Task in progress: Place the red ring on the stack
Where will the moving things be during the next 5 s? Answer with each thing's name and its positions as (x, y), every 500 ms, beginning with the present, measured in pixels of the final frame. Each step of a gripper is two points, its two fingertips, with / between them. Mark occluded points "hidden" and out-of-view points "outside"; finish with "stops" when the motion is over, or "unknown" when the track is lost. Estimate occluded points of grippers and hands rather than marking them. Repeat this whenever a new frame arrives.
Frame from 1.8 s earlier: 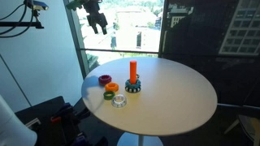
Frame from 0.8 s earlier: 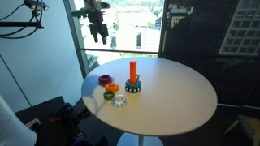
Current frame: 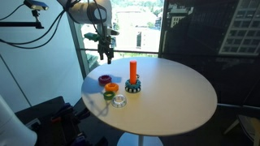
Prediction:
gripper: (109, 64)/(102, 60) (109, 70)/(103, 65) (110, 71)/(104, 67) (114, 73)/(107, 69) (113, 78)/(107, 74) (113, 80)/(106, 76) (114, 80)/(106, 77) (115, 80)/(105, 77) (115, 80)/(106, 78) (114, 81)/(107, 80) (113, 80)/(110, 79)

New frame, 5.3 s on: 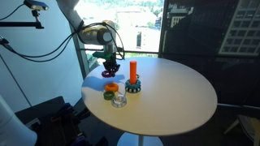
red ring: (108, 74) (109, 67) (112, 60) (115, 54) (118, 53) (122, 52) (124, 51) (125, 52) (128, 52) (132, 55) (133, 59)
gripper: (114, 77)/(111, 76) (115, 70)/(112, 69) (118, 63)/(114, 62) (121, 57)/(118, 56) (124, 54)/(121, 53) (129, 55)/(126, 54) (129, 55)/(127, 54) (129, 55)/(127, 54) (133, 56)/(131, 55) (137, 60)/(135, 58) (137, 63)/(135, 61)

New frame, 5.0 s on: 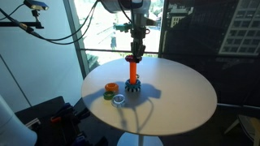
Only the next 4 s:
red ring: (133, 59) (133, 60) (131, 61) (131, 62) (133, 79) stops
gripper: (137, 63)/(135, 61) (137, 64)/(135, 62) (138, 64)/(134, 61) (138, 65)/(132, 60) (138, 64)/(132, 60) (136, 64)/(130, 59) (128, 60)/(120, 56) (118, 50)/(111, 48) (112, 47)/(106, 44)

